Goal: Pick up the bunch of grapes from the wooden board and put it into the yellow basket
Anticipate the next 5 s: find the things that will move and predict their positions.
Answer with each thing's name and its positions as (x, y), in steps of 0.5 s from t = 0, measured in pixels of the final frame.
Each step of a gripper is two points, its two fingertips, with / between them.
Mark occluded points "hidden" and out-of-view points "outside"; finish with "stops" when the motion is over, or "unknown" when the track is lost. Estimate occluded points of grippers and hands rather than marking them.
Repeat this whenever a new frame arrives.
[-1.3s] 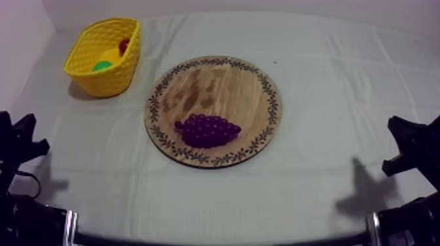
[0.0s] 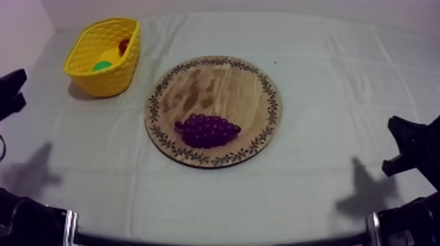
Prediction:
purple bunch of grapes: (208, 131) (208, 131) (208, 131) (208, 131) (208, 131) (208, 131) (208, 131) (208, 131) (208, 131) (208, 128) (208, 122)
robot's left gripper: (27, 78)/(27, 78) (41, 22)/(41, 22) outside (144, 26)/(144, 26) (183, 67)/(183, 67) (177, 64)/(186, 86) (165, 63)/(183, 113) (179, 86)/(193, 132) (192, 99)/(203, 142) (196, 104)/(204, 145) (199, 106)/(206, 133)

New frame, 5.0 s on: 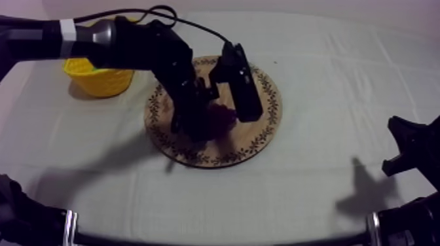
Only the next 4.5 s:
purple bunch of grapes: (208, 122) (185, 103) (146, 52) (119, 26) (104, 33) (106, 49) (108, 56) stops
robot's left gripper: (199, 106)/(206, 133) (179, 90)/(189, 116) (132, 50)/(151, 69) (94, 12)/(117, 16) (96, 33)/(118, 36) (83, 29)/(118, 31) outside (24, 1)/(24, 0) (17, 70)/(17, 70) (32, 112)/(32, 112)

